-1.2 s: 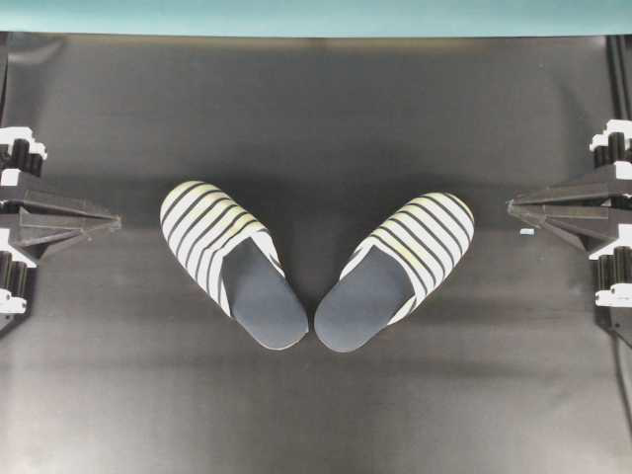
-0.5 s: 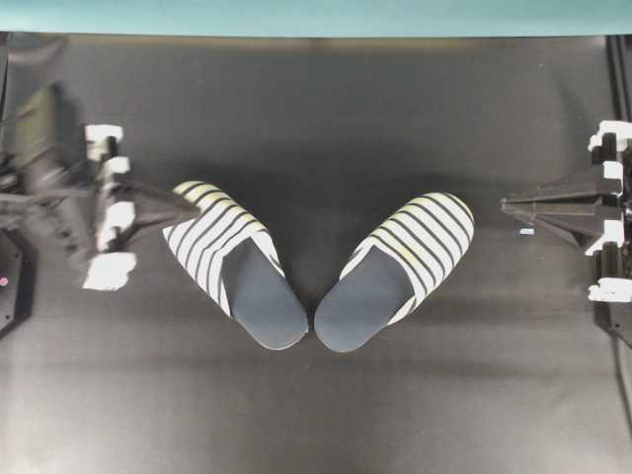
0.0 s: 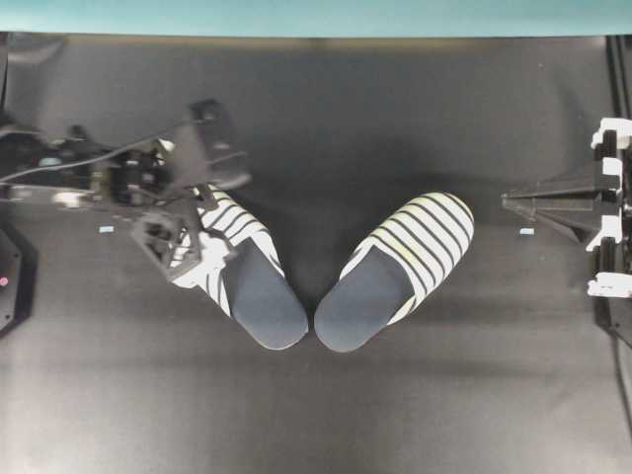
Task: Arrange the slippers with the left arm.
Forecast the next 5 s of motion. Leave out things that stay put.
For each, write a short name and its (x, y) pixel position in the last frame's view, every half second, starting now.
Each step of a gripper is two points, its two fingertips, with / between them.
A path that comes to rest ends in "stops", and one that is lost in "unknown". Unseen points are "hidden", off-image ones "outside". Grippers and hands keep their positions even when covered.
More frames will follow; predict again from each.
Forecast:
striped slipper: (234, 264) (234, 264) (230, 263) (247, 253) (269, 251) (272, 256) stops
striped slipper: (395, 271) (395, 271) (395, 271) (395, 271) (395, 271) (395, 271) (395, 271) (395, 271) (395, 271) (391, 271) (377, 265)
robot's left gripper: (215, 199)/(236, 252) (224, 207)/(249, 260) (222, 215)/(233, 238) (249, 210)/(250, 217) (278, 203)/(279, 209) (280, 219)/(280, 226) (278, 206)/(282, 263) (358, 213)/(332, 275) (420, 224)/(386, 274) (410, 248)/(406, 256) (394, 215)/(393, 222)
robot's right gripper: (510, 209)/(509, 200) (512, 210)/(511, 200) (513, 211)/(512, 202) (515, 212)/(515, 203) (520, 213)/(520, 204) stops

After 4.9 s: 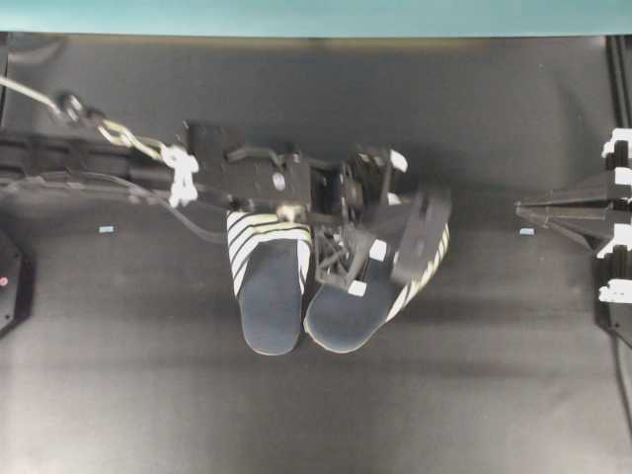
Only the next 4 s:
striped slipper: (379, 269) (370, 253) (362, 238) (355, 228) (356, 240) stops
robot's left gripper: (402, 227)/(400, 233) (366, 184)/(367, 191) (359, 192)/(360, 198) (359, 197)/(361, 204) (347, 185)/(356, 243) (351, 191)/(355, 253) (315, 169)/(318, 240) (263, 185)/(262, 256) (204, 186)/(203, 261)

